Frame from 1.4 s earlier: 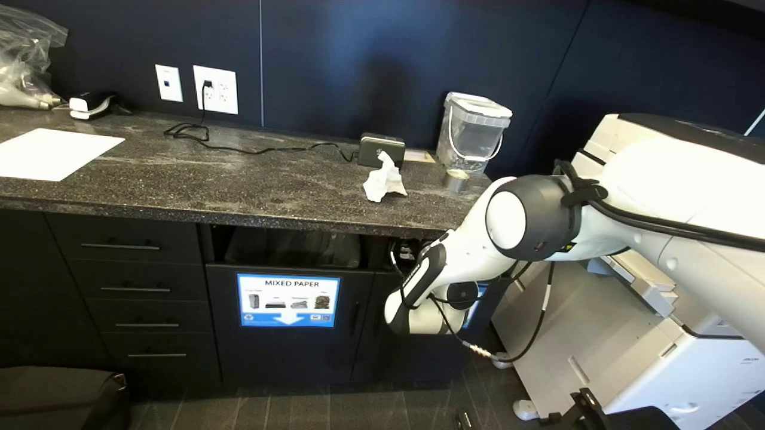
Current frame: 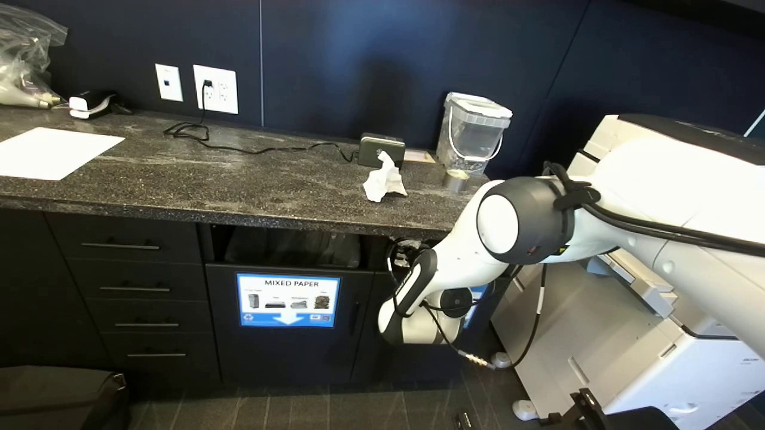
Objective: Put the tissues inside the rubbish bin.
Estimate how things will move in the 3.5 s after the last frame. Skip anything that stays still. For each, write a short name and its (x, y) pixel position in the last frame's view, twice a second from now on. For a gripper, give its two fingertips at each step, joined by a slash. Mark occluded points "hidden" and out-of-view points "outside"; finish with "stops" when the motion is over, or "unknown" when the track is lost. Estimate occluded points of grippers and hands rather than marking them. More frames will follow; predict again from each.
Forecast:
gripper: (410, 245)/(407, 245) (410, 246)/(408, 246) (416, 251)/(401, 249) (420, 257)/(392, 255) (425, 254)/(397, 252) (428, 239)/(400, 237) (419, 265)/(391, 265) (422, 259)/(394, 261)

